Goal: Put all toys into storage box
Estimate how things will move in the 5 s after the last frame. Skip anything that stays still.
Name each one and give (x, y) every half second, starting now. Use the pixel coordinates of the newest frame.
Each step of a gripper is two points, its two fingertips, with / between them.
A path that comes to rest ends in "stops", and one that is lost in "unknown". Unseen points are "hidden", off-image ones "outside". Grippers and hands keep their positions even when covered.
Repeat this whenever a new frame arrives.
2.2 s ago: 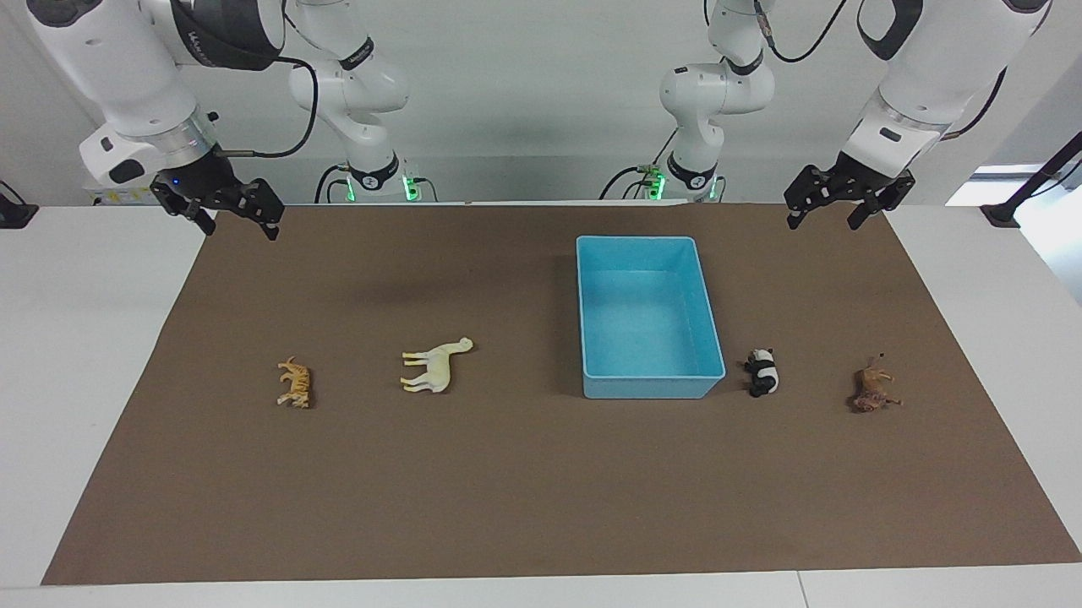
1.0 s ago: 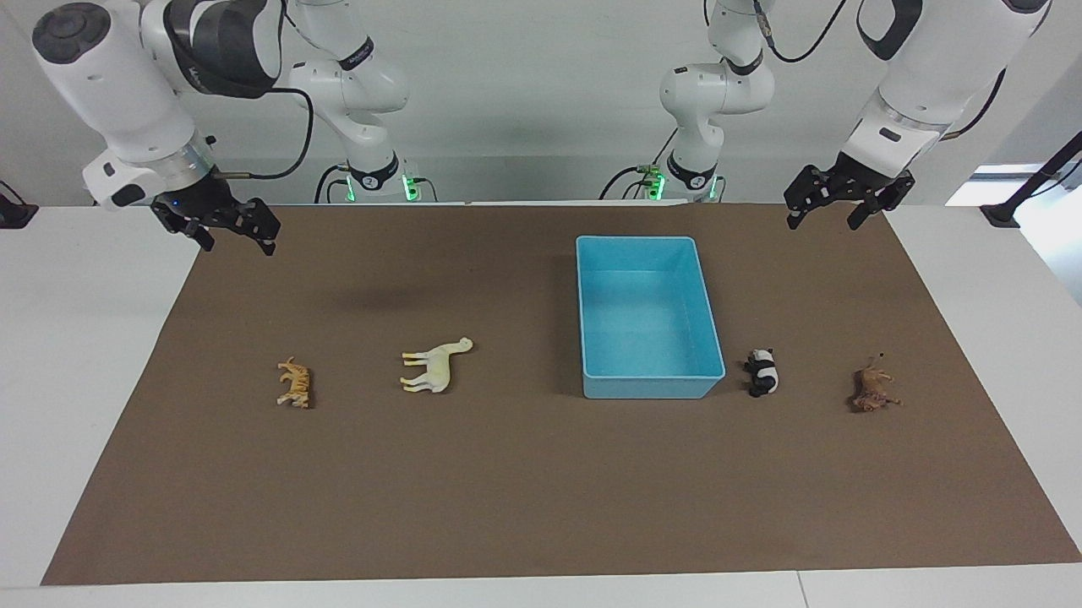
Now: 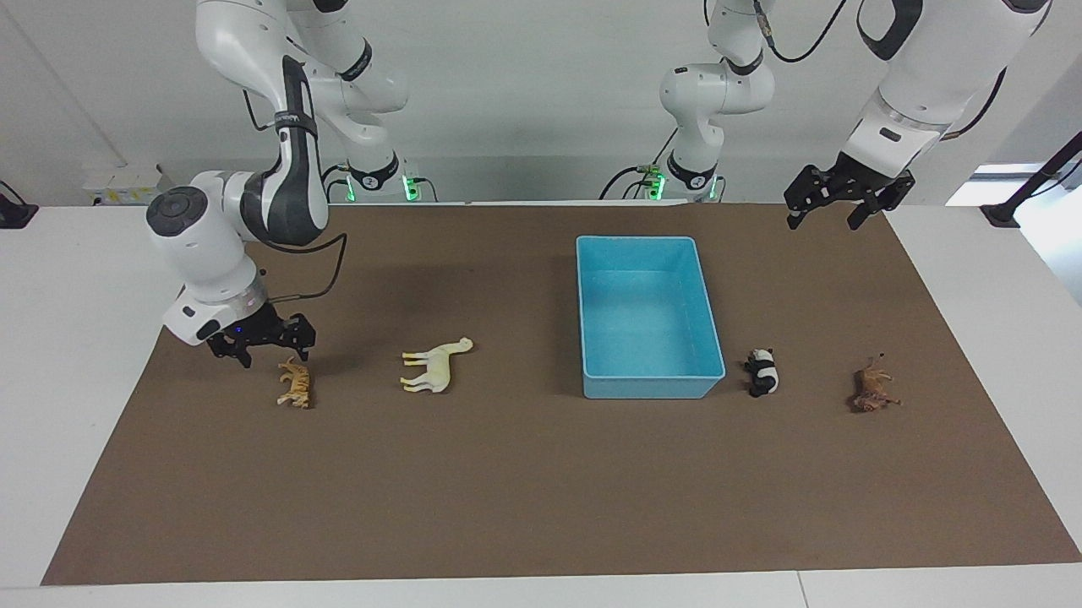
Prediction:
orange toy tiger: (296, 383) (296, 383) (296, 383) (295, 385) (295, 387) (283, 382) (266, 364) (258, 330) (258, 327) (275, 323) (377, 293)
black and white toy panda: (762, 372) (762, 372) (762, 372) (762, 372) (762, 372) (762, 372) (763, 372) (772, 368) (786, 343) (677, 311) (666, 318)
robot's left gripper: (795, 224)/(851, 223) (795, 224)/(851, 223) (795, 247)/(851, 245) (798, 335)/(850, 330) (764, 364)/(810, 361) (747, 368)/(792, 364) (744, 370)/(788, 367) (753, 373)/(778, 371) (780, 332)/(810, 329) (659, 305)/(687, 299) (699, 296)/(749, 289)
robot's right gripper: (250, 365)/(303, 359) (263, 394)/(314, 387) (266, 396)/(316, 388) (269, 394)/(314, 389) (287, 392)/(310, 391) (288, 392)/(305, 391) (266, 362)/(286, 361) (254, 330)/(275, 329) (254, 328)/(275, 327) (270, 324)/(291, 323) (378, 293)/(398, 294)

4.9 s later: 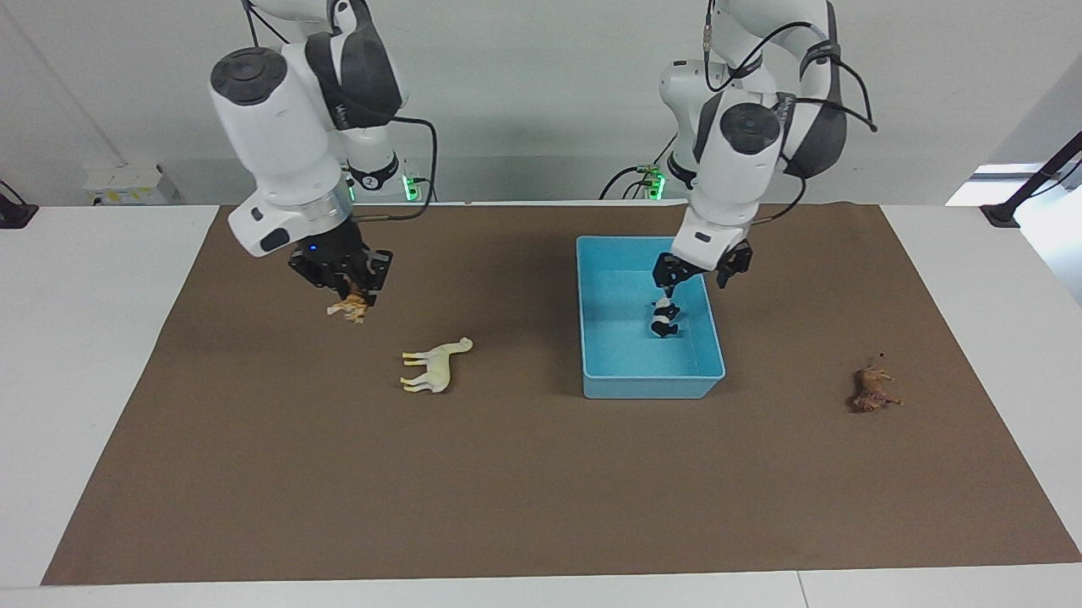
orange toy tiger: (352, 301) (540, 247) (597, 269) (628, 304) (624, 312) stops
cream toy alpaca: (435, 365) (435, 365) (435, 365) (435, 365) (435, 365) (435, 365) (435, 365) (435, 366) (437, 362) (500, 324) (599, 283)
brown toy lion: (872, 390) (872, 390) (872, 390) (872, 390) (872, 390) (878, 394) (837, 367) (724, 329) (642, 329) (634, 336) (634, 336)
robot's left gripper: (678, 295)/(727, 286) (853, 330)/(909, 333) (875, 373)/(931, 380) (860, 384)/(913, 393) (854, 387)/(906, 396) (868, 393)/(895, 398) (847, 371)/(868, 372) (686, 303)/(706, 299) (650, 304)/(691, 292) (747, 257)/(797, 242) (833, 226)/(887, 217)
robot's right gripper: (357, 299)/(377, 300) (537, 247)/(556, 248) (628, 273)/(645, 274) (636, 286)/(662, 287) (574, 281)/(623, 293) (439, 332)/(489, 348) (401, 365)/(446, 377) (414, 371)/(457, 380) (429, 374)/(449, 378) (480, 330)/(501, 334) (607, 281)/(630, 282)

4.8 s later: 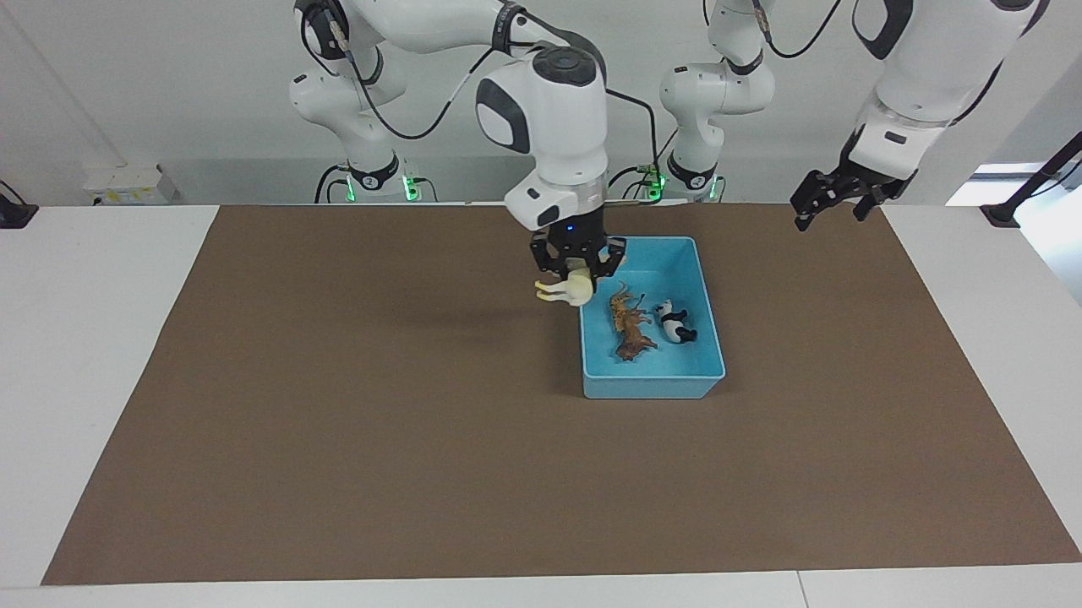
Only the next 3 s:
cream toy alpaca: (575, 282) (633, 287) (637, 312) stops
robot's left gripper: (803, 226)/(857, 216) (836, 226)/(889, 220) (827, 224)/(882, 220) (817, 226)/(872, 223) (806, 243)/(862, 241) (801, 230)/(857, 229) (800, 228)/(857, 227)
robot's right gripper: (567, 288)/(591, 291) (626, 294)/(648, 296) (627, 301)/(657, 304) (553, 288)/(606, 302) (327, 308)/(393, 315) (190, 278)/(255, 281) (216, 222)/(276, 226)

